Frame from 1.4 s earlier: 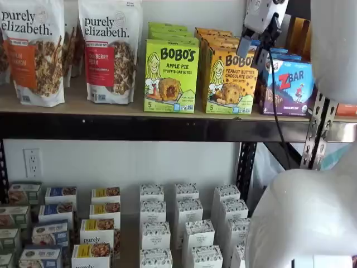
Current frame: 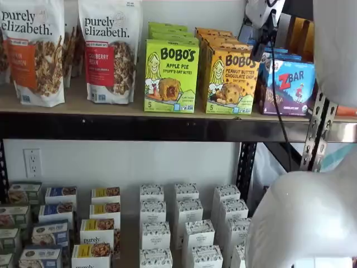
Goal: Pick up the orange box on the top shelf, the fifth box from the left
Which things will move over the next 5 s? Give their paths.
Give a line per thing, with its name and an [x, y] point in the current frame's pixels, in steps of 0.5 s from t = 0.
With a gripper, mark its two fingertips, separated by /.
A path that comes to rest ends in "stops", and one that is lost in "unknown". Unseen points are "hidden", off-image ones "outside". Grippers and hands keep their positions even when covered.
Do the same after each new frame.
robot gripper: [243, 43]/[255, 60] [243, 43]/[255, 60] [243, 44]/[255, 60] [244, 47]/[257, 63] [245, 51]/[258, 66] [243, 53]/[257, 68] [241, 55]/[255, 69] [241, 57]/[255, 71] [242, 59]/[255, 74] [242, 61]/[254, 75] [243, 64]/[253, 75]

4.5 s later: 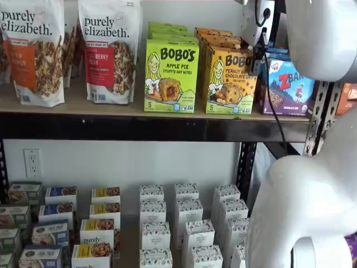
orange Bobo's peanut butter chocolate chip box: [230, 80] [230, 80] [230, 80] [230, 80] [229, 80] [231, 79] [239, 79] [245, 83] [252, 88] [249, 95] [248, 107]
robot gripper: [242, 61]/[254, 75] [243, 64]/[253, 75] [243, 65]/[252, 75] [244, 66]/[251, 75] [244, 67]/[250, 74] [246, 65]/[251, 72] [253, 63]/[259, 70] [260, 66]/[267, 72] [268, 69]/[275, 76] [267, 79]/[274, 87] [267, 91]/[273, 99]

